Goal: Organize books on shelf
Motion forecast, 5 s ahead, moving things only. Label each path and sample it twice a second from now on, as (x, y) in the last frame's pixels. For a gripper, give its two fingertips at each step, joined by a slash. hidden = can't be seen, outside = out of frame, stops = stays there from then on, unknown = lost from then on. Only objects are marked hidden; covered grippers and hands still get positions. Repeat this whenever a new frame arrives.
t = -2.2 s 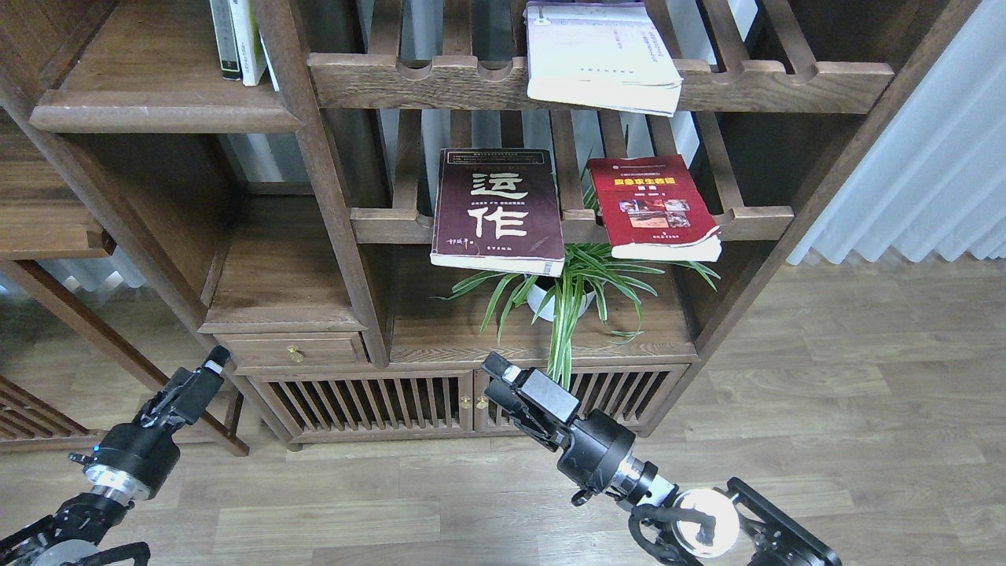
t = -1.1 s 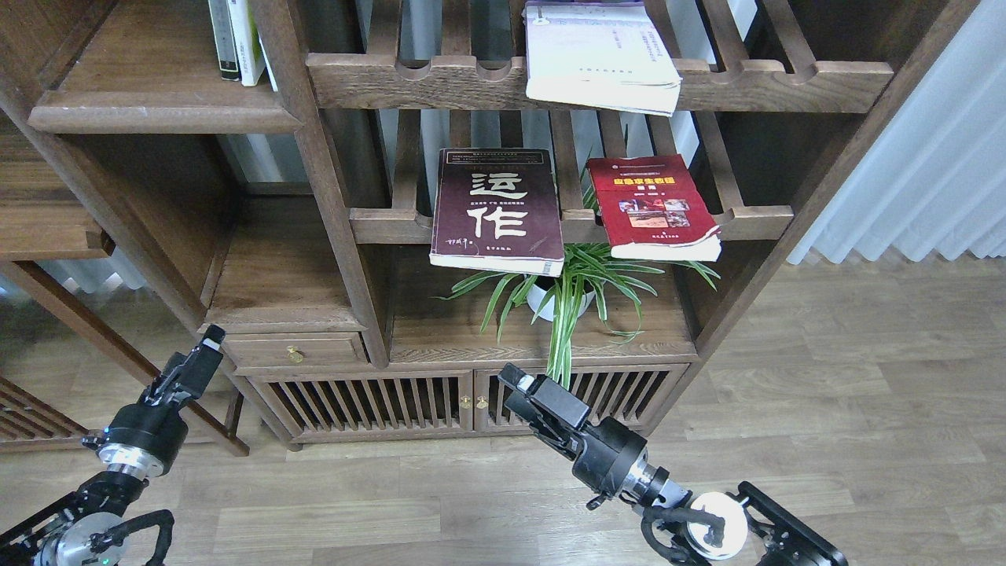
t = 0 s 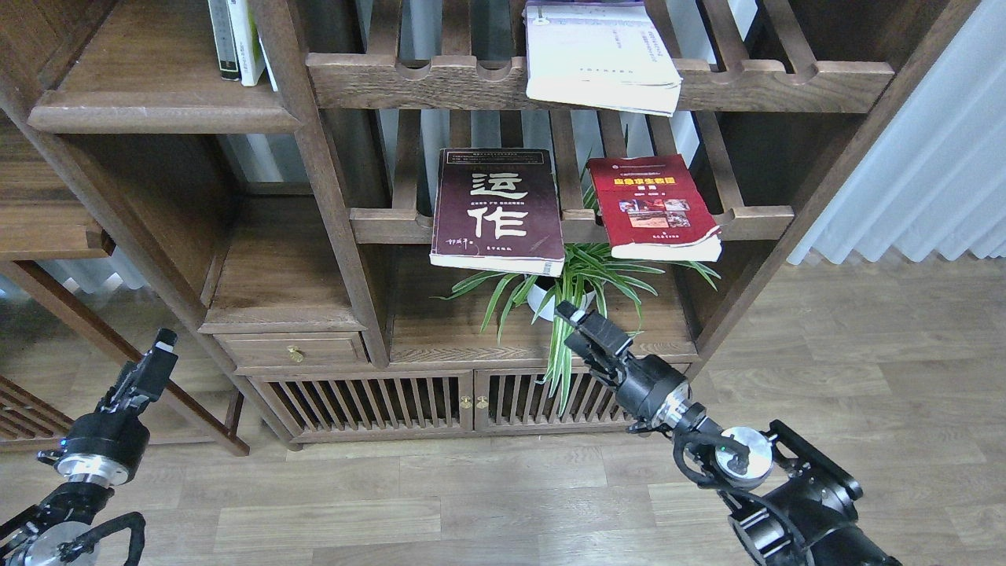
red paperback book: (652, 206) (652, 206) (652, 206) (653, 210) (682, 273) (644, 353) (576, 413) (515, 414) (489, 461) (479, 480) (479, 487)
robot's left gripper: (125, 329)/(191, 360) (121, 325)/(188, 355) (108, 323)/(177, 352) (107, 326)/(176, 355) (111, 346)/(179, 375) (175, 389)/(231, 423) (263, 410)/(307, 454) (337, 436)/(386, 464) (407, 456)/(454, 493) (419, 465)/(468, 501) (411, 477)/(459, 514)
robot's right gripper: (588, 295)/(543, 338) (672, 219)/(613, 241) (673, 236)/(645, 239) (670, 210)/(667, 210) (696, 299)/(694, 299) (675, 425)/(673, 425) (599, 426)/(597, 427) (543, 427)/(540, 428) (518, 469)/(515, 471) (505, 490)/(503, 492) (505, 496)/(501, 498)

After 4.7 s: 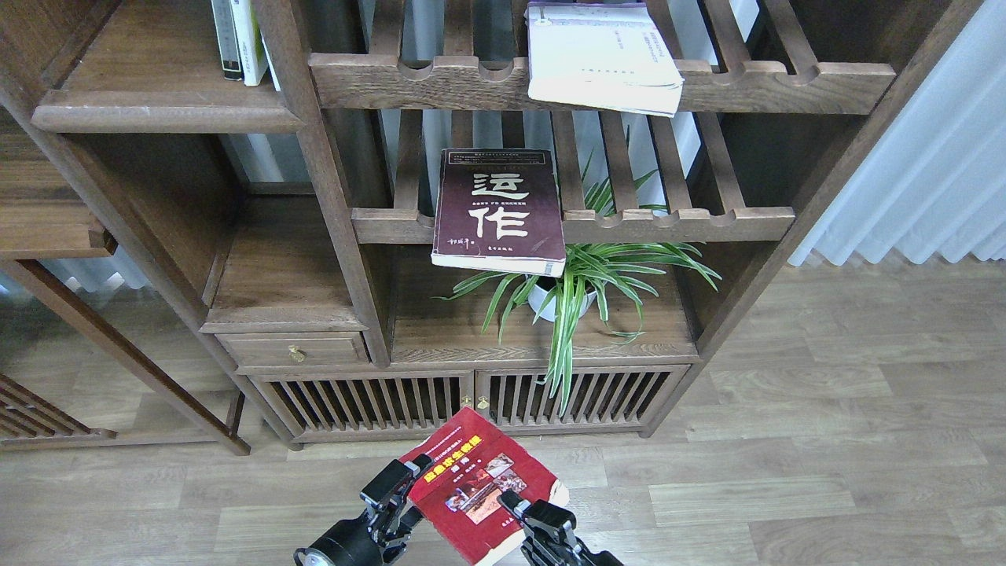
red paperback book: (479, 486) (478, 488) (481, 495) (426, 500) (371, 504) (240, 389) (153, 277) hidden hidden hidden hidden
robot's left gripper: (414, 466)/(463, 501) (421, 480)/(460, 511) (449, 499)/(455, 504) (453, 498)/(453, 498) (330, 496)/(330, 496) (140, 349)/(140, 349) (93, 145)/(93, 145) outside outside outside outside
robot's right gripper: (504, 494)/(501, 496) (505, 497)/(502, 500) (507, 501)/(504, 503) (529, 499)/(479, 544) (525, 518)/outside (524, 517)/outside (526, 520)/outside (529, 522)/outside (529, 521)/outside (529, 508)/(481, 556) (529, 502)/(481, 550)

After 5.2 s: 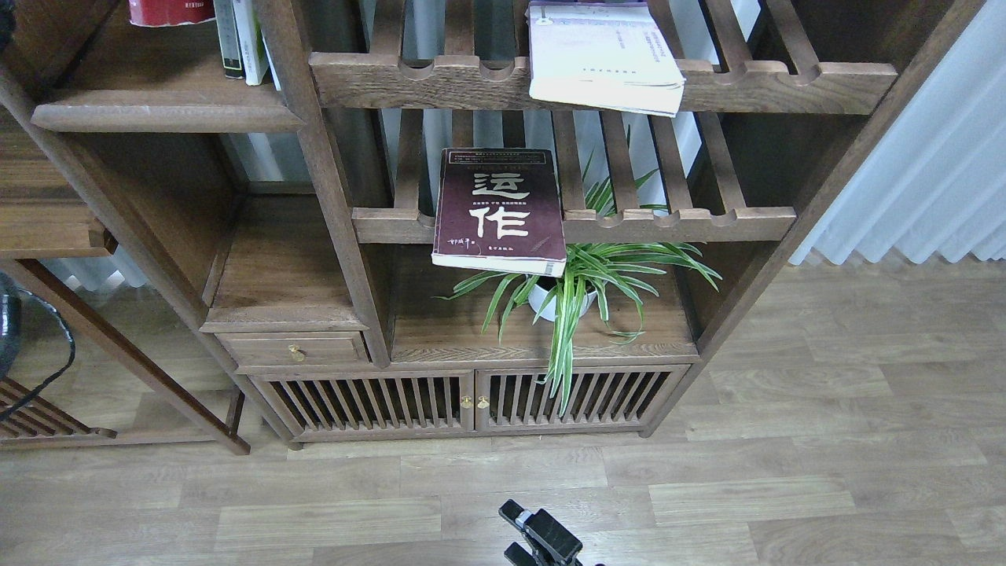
red paperback book: (170, 3) (177, 29) (136, 41) stops
white and lavender book: (602, 55) (602, 55) (602, 55) (602, 55) (602, 55) (602, 55) (602, 54) (603, 50) (606, 43) (704, 135) (798, 257)
robot's left gripper: outside outside outside (203, 201)/(257, 261) (158, 270)/(214, 320) (156, 281)/(212, 330) (155, 282)/(211, 331) (150, 282)/(208, 331) (143, 284)/(202, 332) (145, 314)/(203, 360) (194, 350)/(246, 394)
robot's right gripper: (530, 501)/(482, 548) (539, 494)/(490, 538) (571, 438)/(520, 473) (588, 336)/(532, 369) (636, 168)/(566, 207) (627, 89)/(551, 133) (621, 63)/(547, 105) (640, 55)/(580, 81) (629, 48)/(626, 49) (715, 129)/(712, 129) (851, 296)/(848, 296)

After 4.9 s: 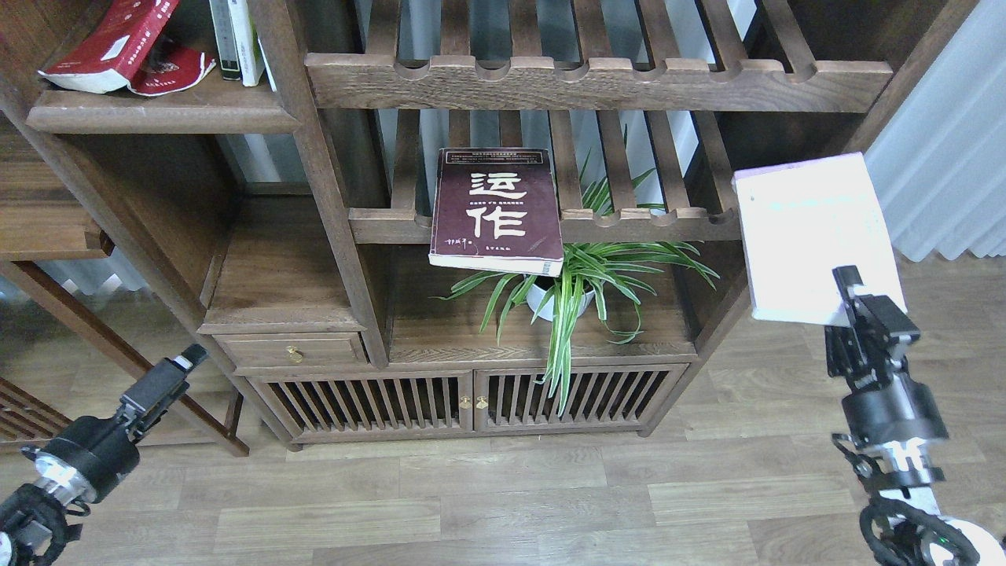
white and lavender book: (817, 241) (715, 327) (571, 404) (499, 450) (484, 461) (386, 402) (157, 184) (50, 46) (74, 1) hidden (109, 1)
robot's left gripper: (177, 341)/(232, 385) (323, 387)/(370, 429) (427, 404)/(474, 445) (469, 437)/(495, 463) (484, 458)/(484, 458) (372, 393)/(372, 393) (159, 162)/(159, 162) outside outside outside outside
robot's right gripper: (843, 270)/(840, 271) (736, 364)/(734, 365) (584, 426)/(582, 427) (523, 464)/(521, 465) (537, 479)/(495, 511) (553, 516)/outside (557, 525)/outside (558, 526)/outside (557, 524)/outside (555, 524)/outside (550, 519)/outside

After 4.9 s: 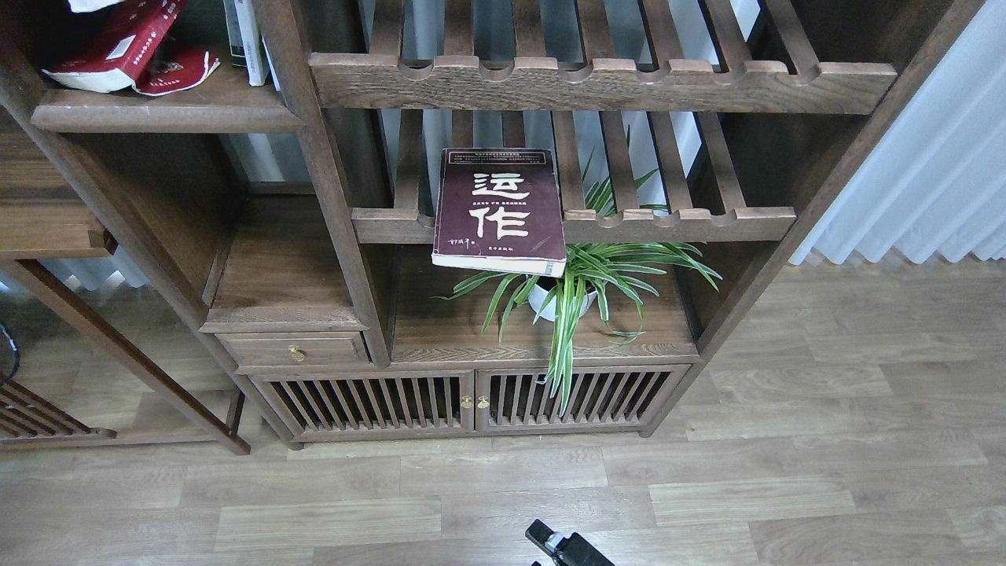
white and lavender book: (102, 0) (138, 6) (174, 12) (173, 28) (169, 39) (167, 41) (174, 37) (161, 29) (162, 35) stops
robot's left gripper: outside outside outside outside/(200, 0) (132, 21)/(202, 91) outside/(204, 32) outside/(218, 2) outside outside (213, 98)/(262, 150) (173, 415)/(229, 460)
robot's right gripper: (552, 519)/outside (541, 514)/outside (545, 513)/(495, 563) (576, 473)/(523, 511) (579, 471)/(527, 509) (578, 472)/(526, 510) (580, 474)/(528, 512) (581, 475)/(529, 512) (583, 474)/(530, 511) (585, 452)/(534, 488) (567, 362)/(512, 394)

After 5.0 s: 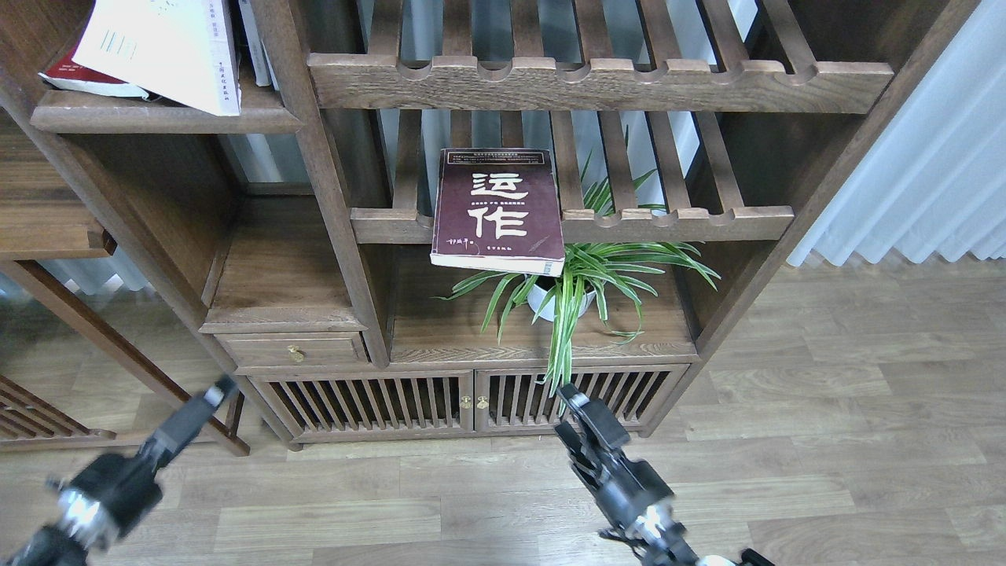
maroon book with large Chinese characters: (498, 211) (498, 211) (498, 211) (484, 209) (453, 197) (515, 236) (496, 348) (478, 397) (444, 431) (401, 387) (313, 244)
robot's left gripper: (187, 395)/(241, 442) (120, 466)/(183, 502) (125, 463)/(187, 499) (118, 462)/(181, 497) (121, 461)/(184, 496) (211, 439)/(265, 475) (310, 389)/(363, 414) (387, 378)/(432, 410) (425, 410)/(427, 411) (383, 362)/(383, 362) (202, 90)/(202, 90)
robot's right gripper: (575, 374)/(521, 405) (536, 285)/(484, 321) (537, 237)/(487, 272) (522, 235)/(515, 239) (474, 219)/(472, 220) (543, 272)/(541, 273) (531, 385)/(529, 387) (506, 428)/(504, 430) (476, 450)/(474, 452) (487, 469)/(445, 532) (493, 477)/(452, 540)

